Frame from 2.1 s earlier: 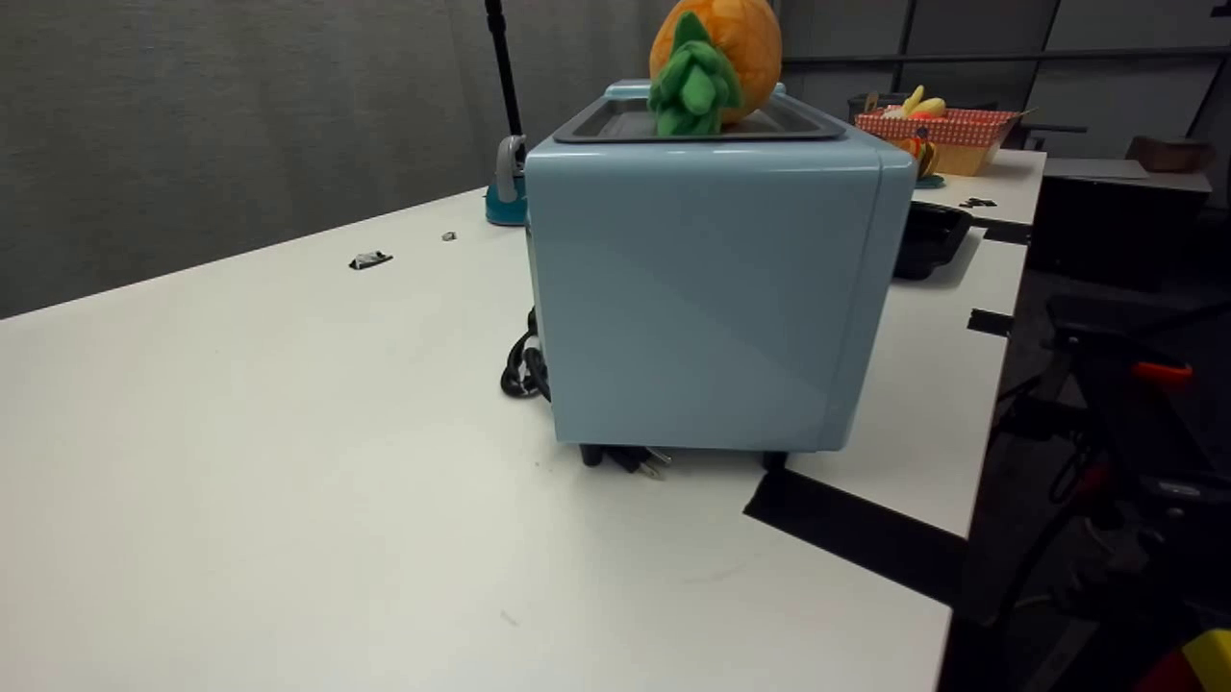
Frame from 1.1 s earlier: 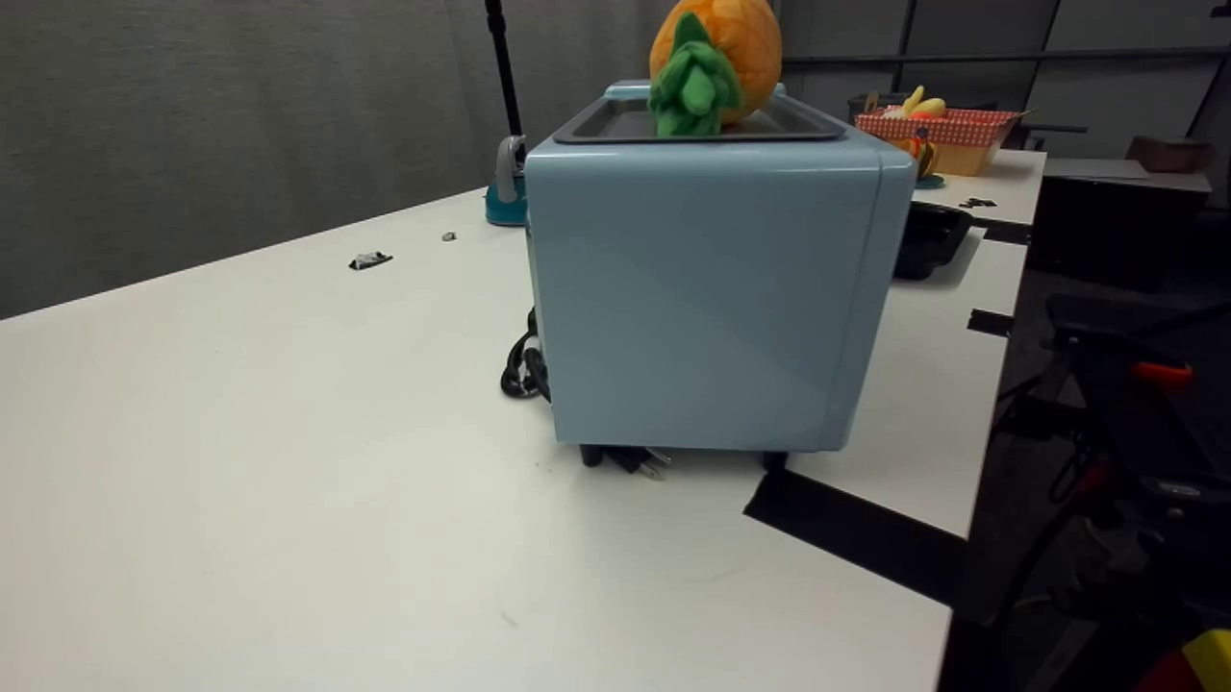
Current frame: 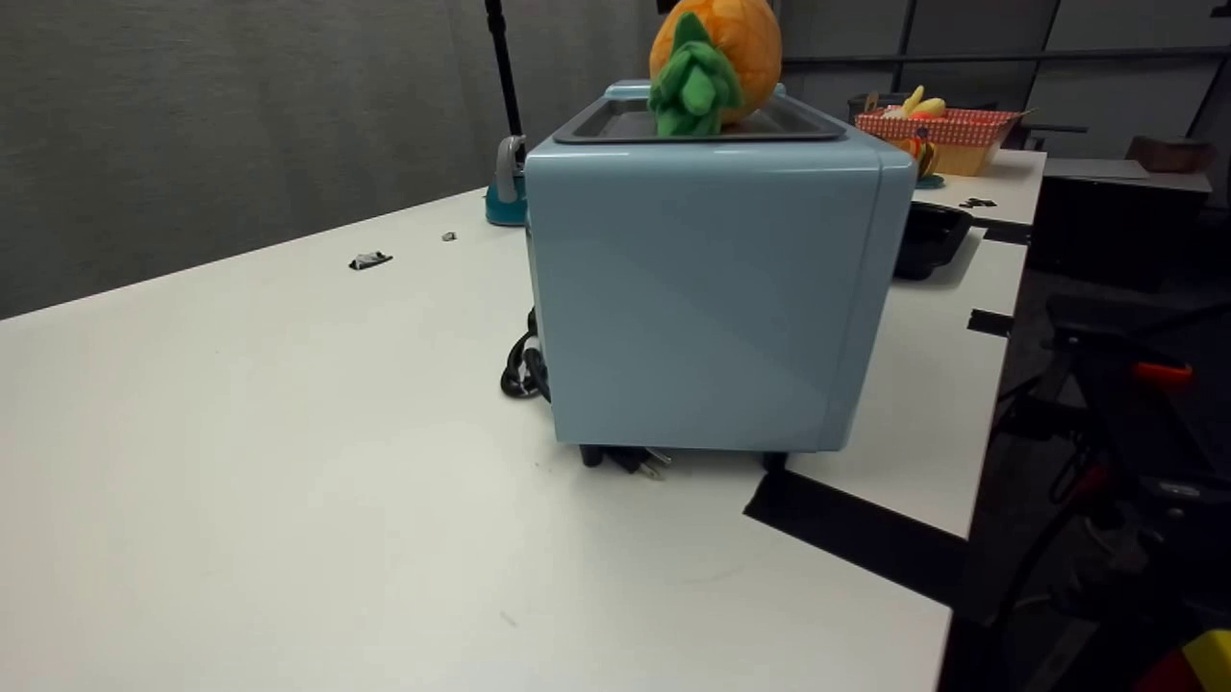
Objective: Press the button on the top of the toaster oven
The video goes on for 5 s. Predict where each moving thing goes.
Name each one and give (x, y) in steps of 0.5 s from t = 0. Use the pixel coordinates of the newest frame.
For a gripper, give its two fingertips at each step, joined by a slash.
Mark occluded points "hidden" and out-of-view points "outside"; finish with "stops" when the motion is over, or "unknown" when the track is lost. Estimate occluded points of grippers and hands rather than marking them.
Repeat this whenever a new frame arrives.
black robot gripper: (665, 12)/(667, 12) (638, 6)/(642, 6) (625, 4)/(629, 4) (631, 10)/(634, 10) (647, 19)/(650, 19) (663, 33)/(667, 33) (672, 50)/(676, 50) (682, 61)/(686, 61) (690, 68)/(693, 68) (694, 75)/(698, 75) (696, 79)/(700, 79)

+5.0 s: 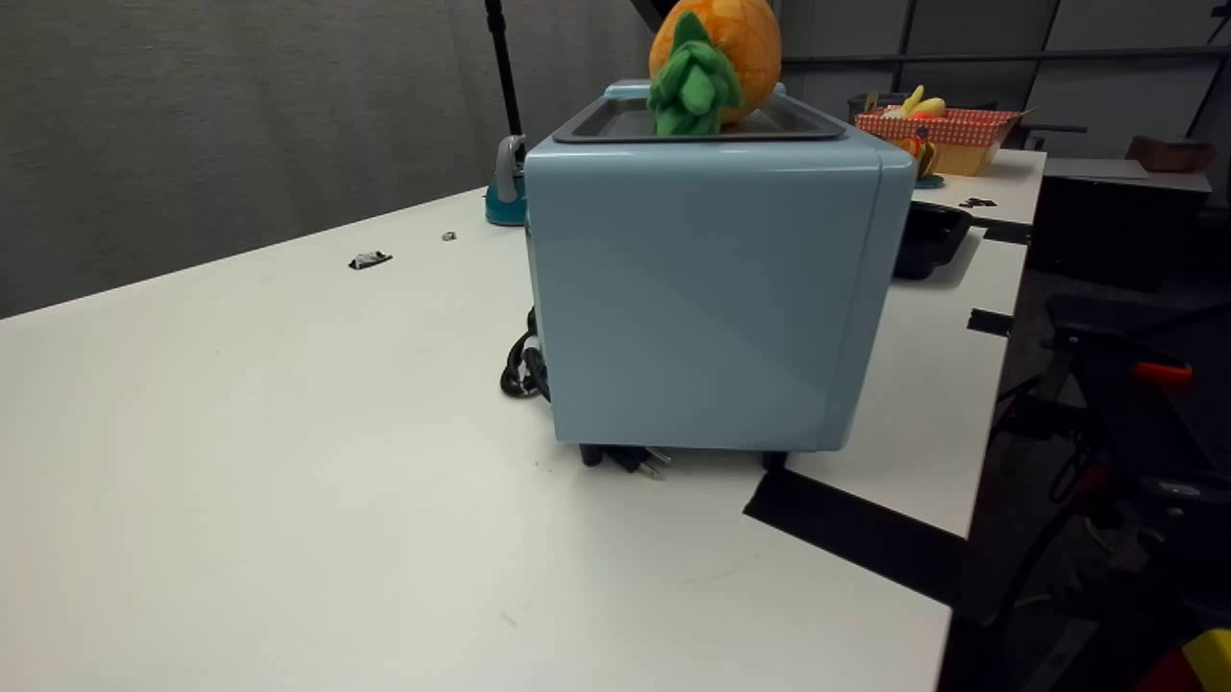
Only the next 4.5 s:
black robot gripper: (696, 79)/(700, 79) (693, 82)/(696, 82) (687, 71)/(691, 71) (681, 58)/(685, 58) outside outside outside outside outside outside

